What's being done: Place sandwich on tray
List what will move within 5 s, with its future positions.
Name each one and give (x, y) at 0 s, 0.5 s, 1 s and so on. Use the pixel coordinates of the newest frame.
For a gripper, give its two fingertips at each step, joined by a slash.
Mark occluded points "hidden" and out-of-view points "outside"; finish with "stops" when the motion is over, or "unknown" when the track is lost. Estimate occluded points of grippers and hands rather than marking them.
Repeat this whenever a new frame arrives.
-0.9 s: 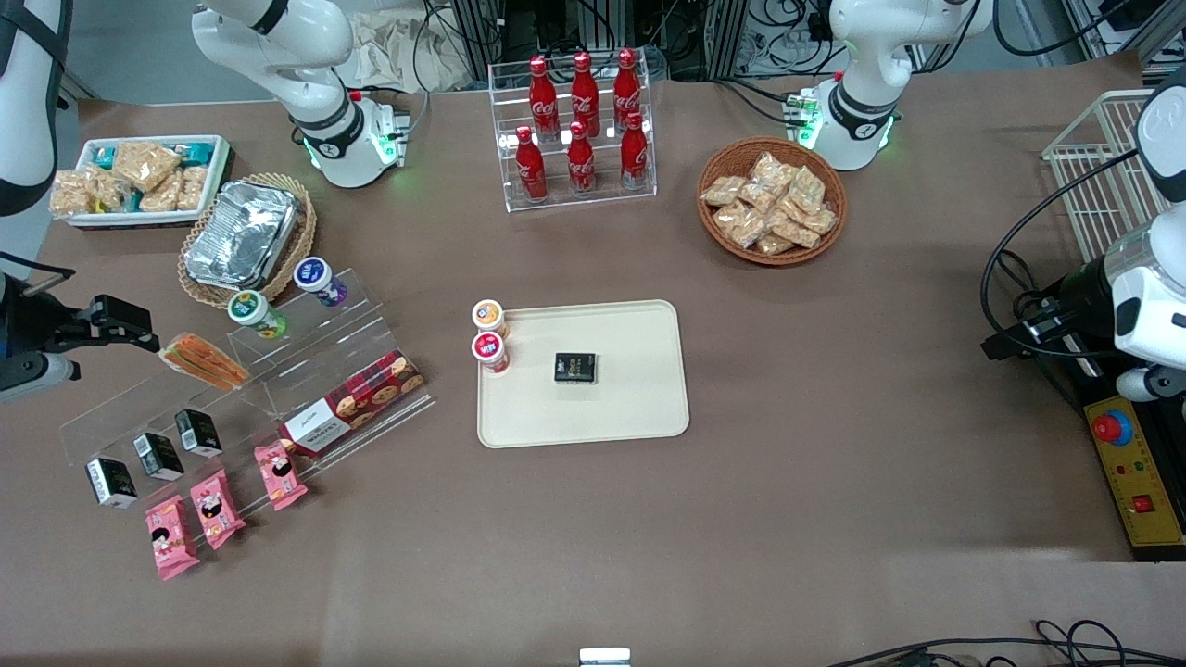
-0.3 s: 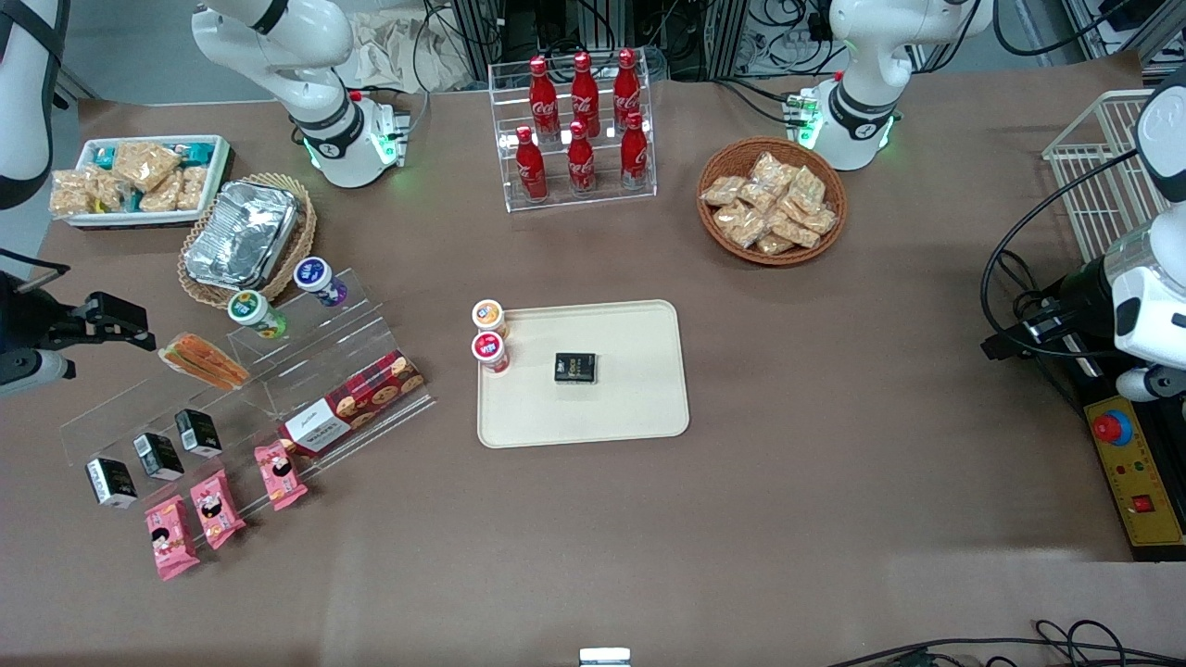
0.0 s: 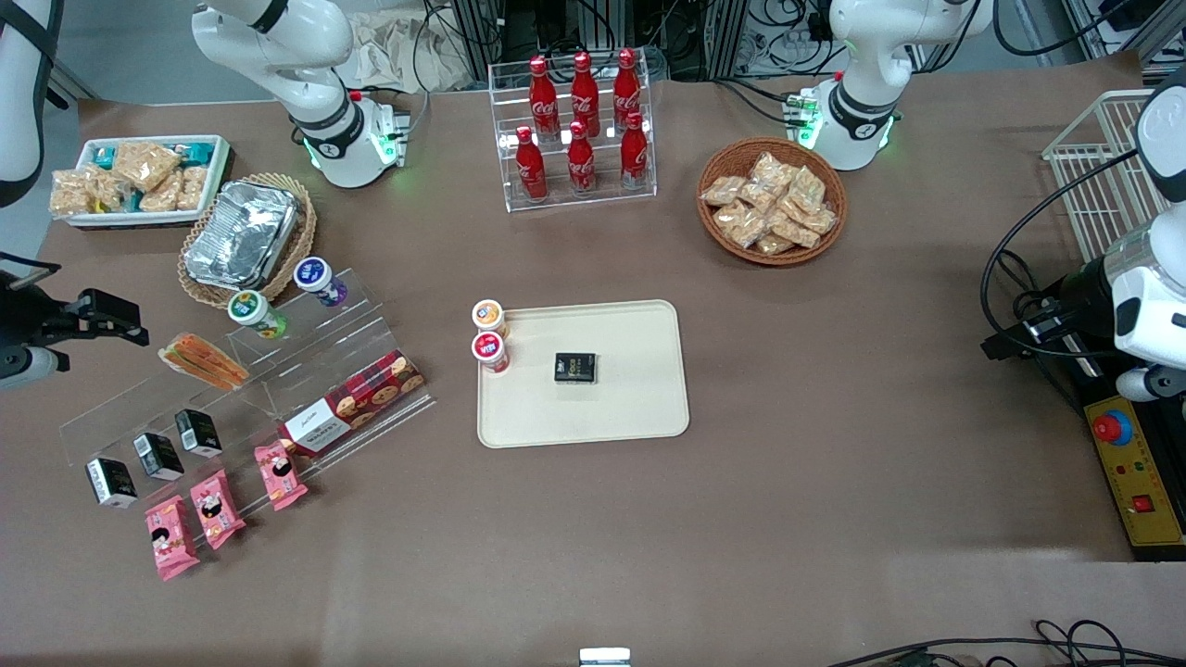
wrapped sandwich: (204, 361) (204, 361) (204, 361) (204, 361) (204, 361) (200, 365) (165, 382) (259, 382) (363, 383) (477, 387) (554, 396)
gripper: (74, 362)/(146, 339) (85, 341)/(152, 318) (104, 338)/(165, 312) (135, 358)/(186, 323) (150, 369)/(199, 335) (171, 366)/(194, 349) (141, 377)/(156, 366) (191, 391)/(205, 376) (346, 369)/(357, 353) (492, 370)/(502, 356) (531, 395)/(540, 382)

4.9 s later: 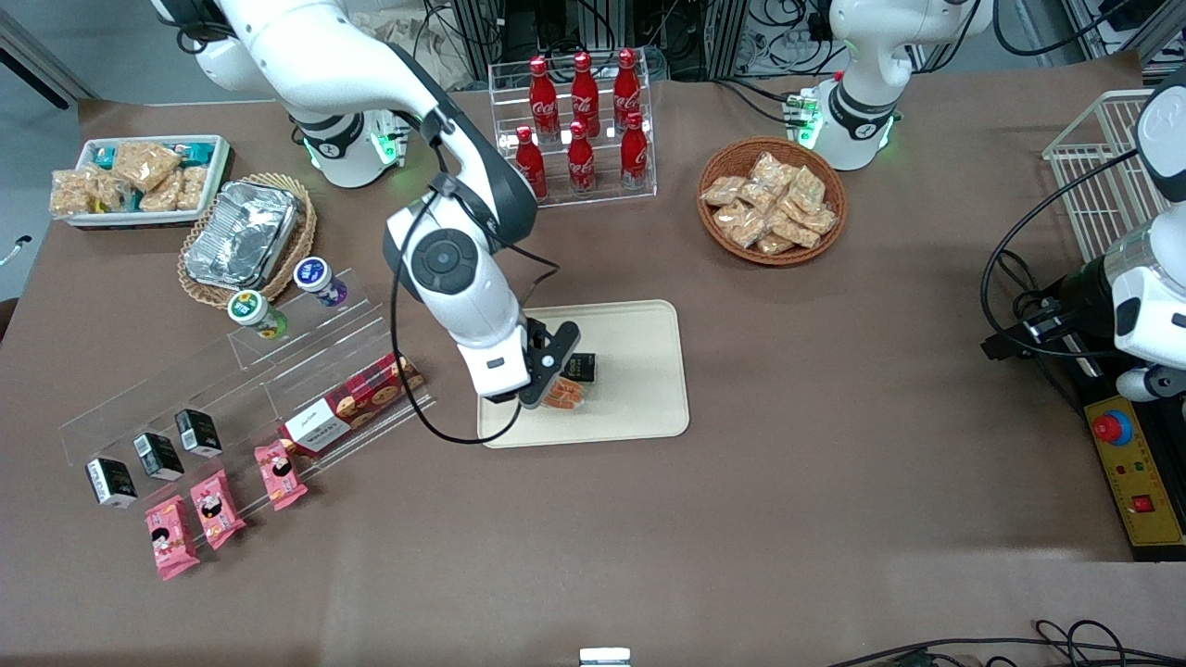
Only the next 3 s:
wrapped sandwich: (547, 393) (571, 403) (581, 408) stops
gripper: (525, 389)/(534, 376) (556, 407)/(564, 393) (559, 420)/(580, 385) (492, 430)/(527, 386) (371, 407)/(427, 372) (269, 370)/(334, 347) (159, 335)/(226, 321)

